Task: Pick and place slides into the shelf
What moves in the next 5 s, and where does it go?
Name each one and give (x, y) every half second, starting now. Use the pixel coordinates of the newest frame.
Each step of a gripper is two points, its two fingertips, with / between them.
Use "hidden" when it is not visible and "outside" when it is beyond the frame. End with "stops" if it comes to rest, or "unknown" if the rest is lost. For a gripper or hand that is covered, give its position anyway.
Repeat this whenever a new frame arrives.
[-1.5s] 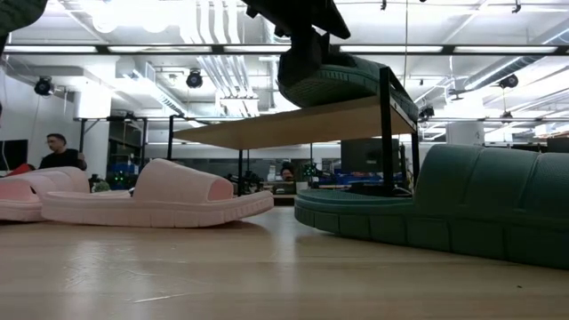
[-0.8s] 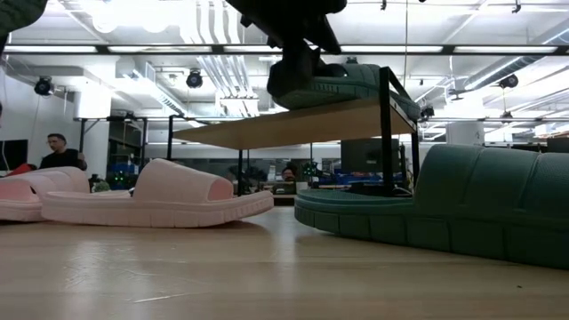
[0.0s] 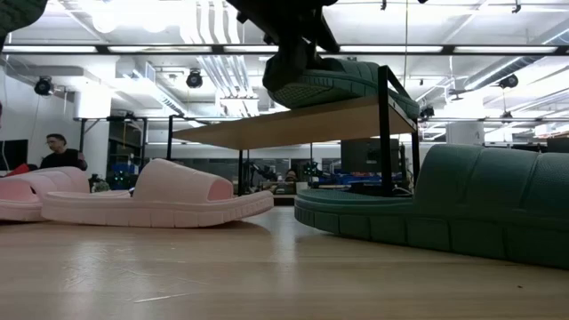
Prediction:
dark green slide sandal: (343, 88) (338, 83) (333, 78) (329, 79) (335, 82) (341, 81) (347, 85) stops
robot's left gripper: (334, 52)/(333, 75) (327, 66)/(326, 67) (315, 58)/(315, 59) (320, 63)/(320, 63) (328, 66)/(328, 66) (336, 62)/(336, 62) (346, 50)/(352, 69) (349, 33)/(354, 66) (349, 35)/(353, 69) (355, 35)/(359, 68) (359, 33)/(361, 66)

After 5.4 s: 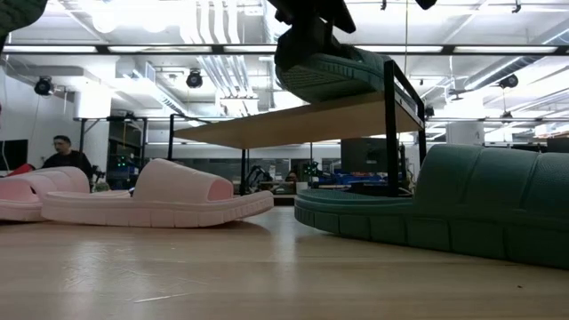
dark green slide sandal: (344, 78) (343, 79) (343, 73) (344, 70) (345, 68) (343, 67) (331, 63) (338, 59) (344, 66) (346, 81) (349, 90)
robot's left gripper: (352, 29)/(350, 61) (352, 41)/(349, 68) (349, 52)/(342, 72) (348, 40)/(345, 57) (346, 47)/(344, 58) (333, 51)/(333, 51) (327, 38)/(327, 38) (326, 37)/(326, 37) (337, 49)/(337, 49) (345, 71)/(345, 71) (345, 63)/(350, 75)

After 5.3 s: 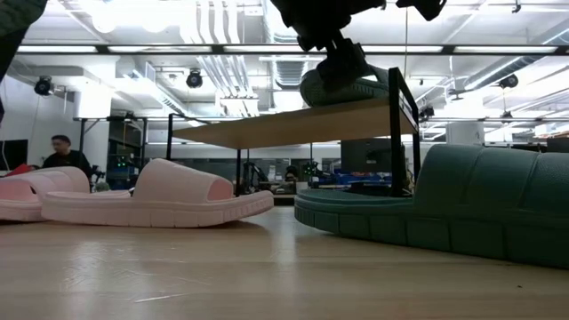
dark green slide sandal: (351, 91) (352, 87) (353, 84) (353, 80) (353, 78) (353, 77) (358, 73) (364, 69) (362, 69) (353, 61) (343, 48)
wooden shelf with black frame: (299, 136) (300, 135) (302, 133) (304, 131) (305, 130) (305, 130) (311, 127) (319, 124) stops
robot's left gripper: (342, 53)/(354, 78) (345, 51)/(355, 78) (353, 45)/(360, 71) (353, 55)/(359, 79) (358, 55)/(362, 77) (357, 53)/(362, 76) (356, 47)/(361, 70) (370, 39)/(372, 56) (358, 53)/(360, 71) (349, 66)/(349, 68) (338, 33)/(338, 33)
robot's right gripper: (395, 11)/(398, 7) (395, 11)/(398, 7) (396, 13)/(399, 8) (396, 14)/(399, 10) (393, 27)/(395, 24) (416, 23)/(415, 25) (421, 23)/(421, 25) (420, 29)/(419, 30) stops

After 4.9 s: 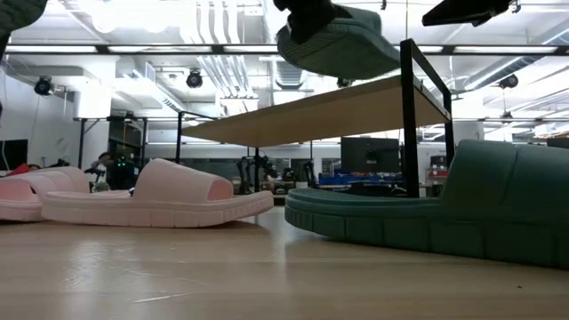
dark green slide sandal: (341, 44) (348, 60) (354, 64) (358, 64) (360, 61) (355, 55) (346, 40) (315, 50) (289, 65) (282, 66) (275, 76)
robot's left gripper: (330, 32)/(330, 32) (339, 41)/(339, 41) (345, 40)/(347, 43) (349, 32)/(359, 53) (357, 43)/(363, 60) (351, 49)/(352, 58) (339, 22)/(338, 29) (314, 37)/(308, 50) (288, 59)/(278, 71) (273, 62)/(273, 63) (267, 73)/(267, 74)

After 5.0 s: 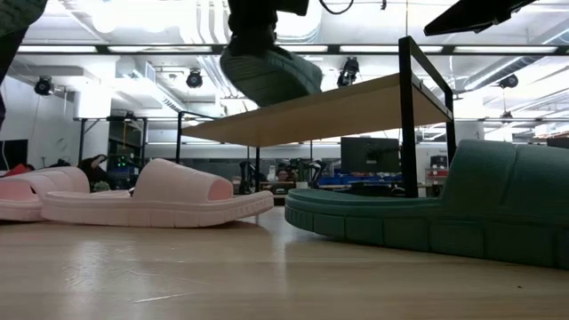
dark green slide sandal: (275, 77) (277, 86) (276, 91) (276, 91) (276, 91) (276, 91) (277, 90) (278, 87) (281, 78) (297, 60) (333, 41)
robot's left gripper: (267, 74)/(267, 75) (266, 80)/(265, 80) (258, 67)/(249, 61) (273, 57)/(265, 62) (274, 65)/(267, 88) (273, 67)/(268, 89) (273, 73)/(271, 83) (276, 76)/(276, 77) (280, 61)/(280, 61) (295, 28)/(295, 28) (314, 5)/(314, 5)

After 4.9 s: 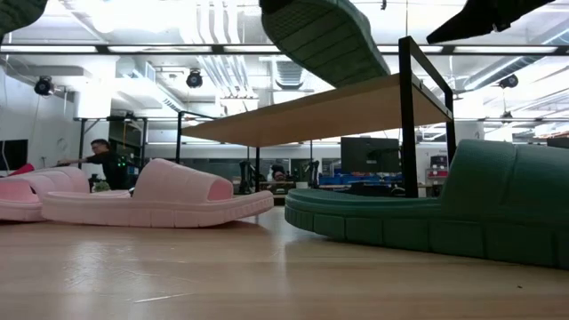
dark green slide sandal: (328, 40) (351, 44) (365, 48) (366, 62) (369, 65) (374, 69) stops
robot's left gripper: (310, 5)/(310, 5) outside (349, 11)/(349, 11) (350, 31)/(350, 31) (360, 39)/(360, 39) (370, 36)/(373, 51) (373, 20)/(380, 40) outside outside (194, 21)/(197, 22) (196, 26)/(199, 27)
robot's right gripper: (423, 48)/(424, 48) (435, 46)/(435, 46) (439, 47)/(439, 47) (439, 48)/(439, 49) (439, 48)/(439, 49) (441, 54)/(441, 54) (441, 53)/(441, 54) (438, 49)/(438, 49) (411, 3)/(410, 2) outside outside

